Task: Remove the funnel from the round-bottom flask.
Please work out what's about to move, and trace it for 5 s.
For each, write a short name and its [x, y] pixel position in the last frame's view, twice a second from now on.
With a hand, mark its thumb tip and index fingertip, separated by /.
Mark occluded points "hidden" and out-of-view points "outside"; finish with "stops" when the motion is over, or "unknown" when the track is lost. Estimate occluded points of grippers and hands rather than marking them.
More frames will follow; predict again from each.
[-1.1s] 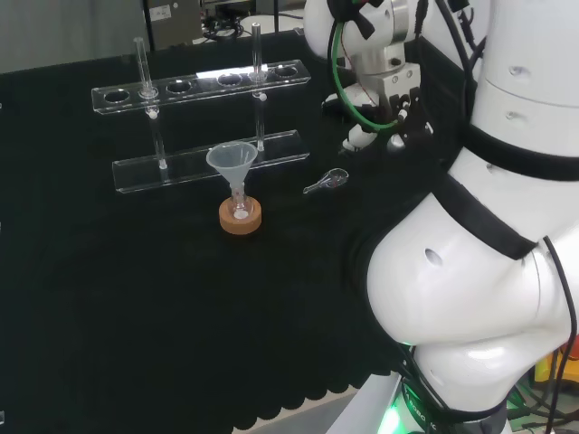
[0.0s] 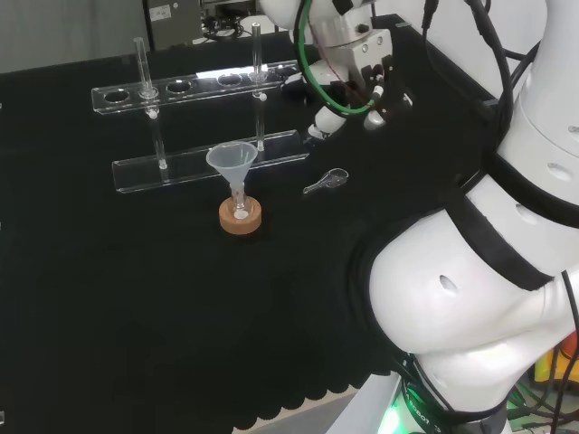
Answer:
white and black robot hand: [305, 145]/[284, 92] [275, 148]/[249, 97] [241, 151]/[211, 101] [234, 162]/[202, 116] [252, 171]/[223, 132] [250, 172]/[223, 132] [245, 178]/[219, 139] [241, 183]/[215, 146] [243, 184]/[220, 153] [244, 183]/[223, 156] [242, 175]/[222, 148]

